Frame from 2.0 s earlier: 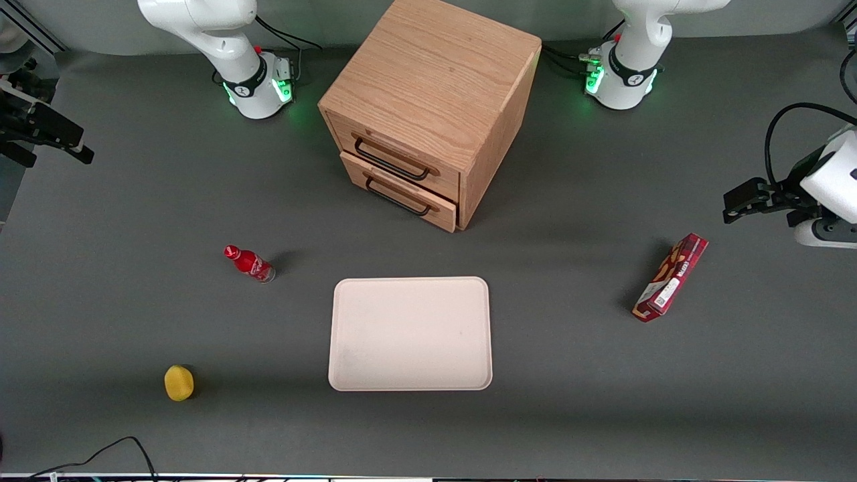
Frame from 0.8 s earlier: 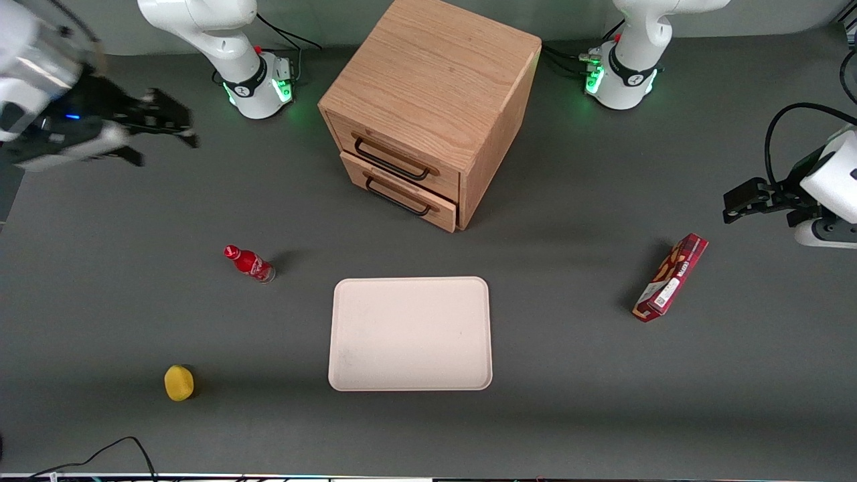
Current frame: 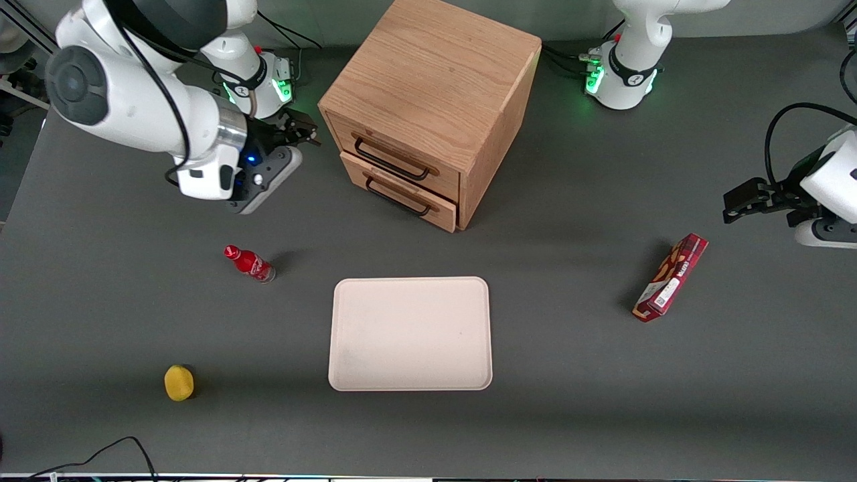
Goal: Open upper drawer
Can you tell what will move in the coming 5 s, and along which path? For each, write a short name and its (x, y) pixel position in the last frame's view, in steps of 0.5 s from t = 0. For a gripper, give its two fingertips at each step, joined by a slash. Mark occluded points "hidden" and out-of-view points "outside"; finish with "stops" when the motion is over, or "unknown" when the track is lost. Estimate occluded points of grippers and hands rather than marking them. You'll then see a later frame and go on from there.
gripper: (282, 176)/(316, 143) (309, 180)/(339, 144) (339, 185)/(367, 150) (359, 184)/(385, 148) (366, 188)/(391, 153) (368, 190)/(393, 157) (369, 192)/(394, 158) (369, 192)/(395, 158) (369, 192)/(394, 158) (367, 191)/(393, 158) (359, 186)/(386, 153)

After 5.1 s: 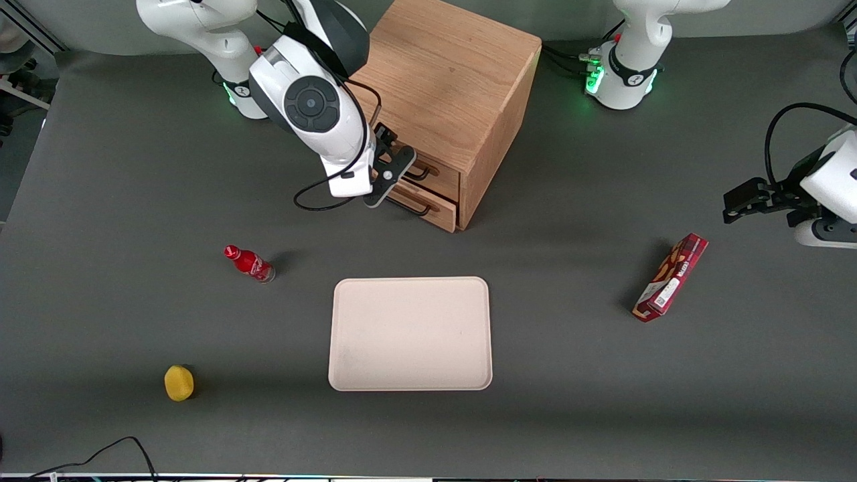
upper wooden drawer with black handle: (420, 116) (420, 116) (420, 116) (420, 116) (420, 116) (419, 119) (415, 127) (409, 136) (404, 145) (399, 153) (393, 163)
gripper: (360, 185)/(386, 153) (361, 185)/(388, 153) (366, 189)/(392, 157) (375, 197)/(399, 166) (375, 198)/(399, 167) (373, 202)/(398, 170) (360, 215)/(386, 184) (356, 226)/(382, 195) (354, 234)/(380, 202) (349, 243)/(374, 210) (337, 255)/(361, 222)

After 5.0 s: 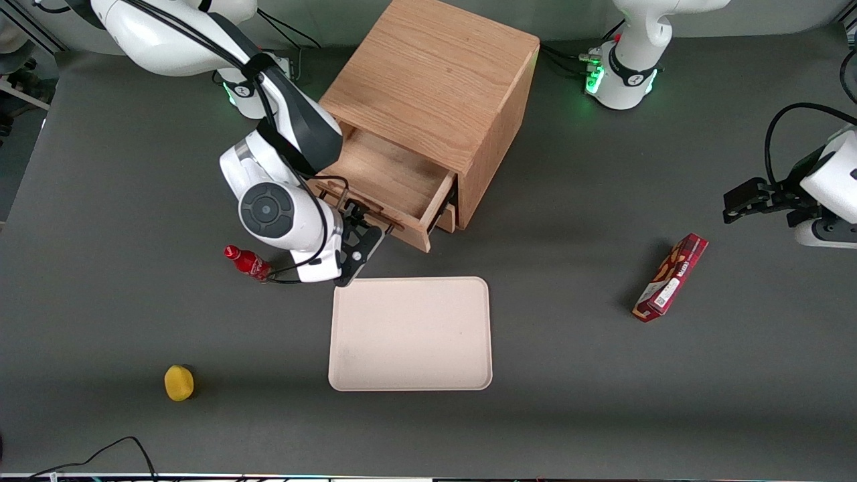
upper wooden drawer with black handle: (392, 163) (387, 172) (381, 181) (375, 191) (370, 201) stops
gripper: (336, 256)/(360, 223) (326, 271)/(351, 236) (323, 280)/(347, 245) (315, 293)/(339, 258) (309, 305)/(332, 269) (306, 311)/(329, 275) (304, 314)/(327, 278) (303, 309)/(325, 272) (302, 310)/(325, 273) (298, 307)/(320, 270) (301, 301)/(324, 264)

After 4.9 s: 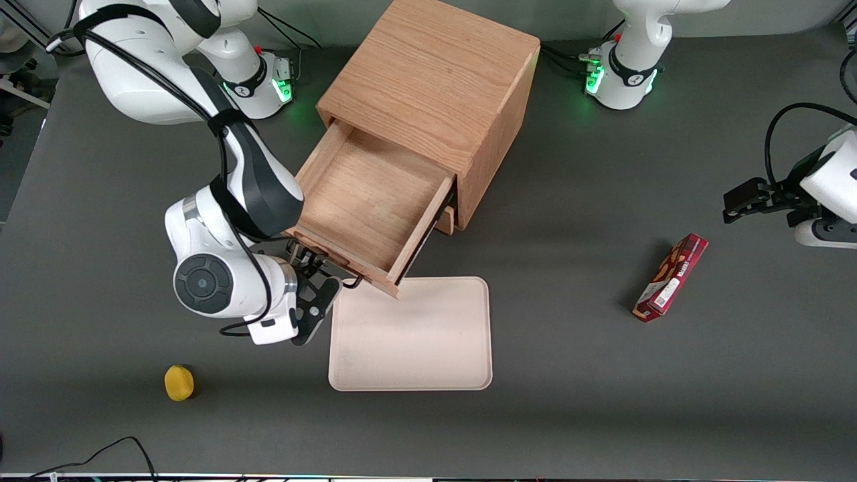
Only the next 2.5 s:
gripper: (298, 304)/(321, 268) (301, 284)/(325, 246) (274, 265)/(302, 225) (193, 227)/(235, 189) (136, 213)/(188, 185) (89, 198)/(140, 184)

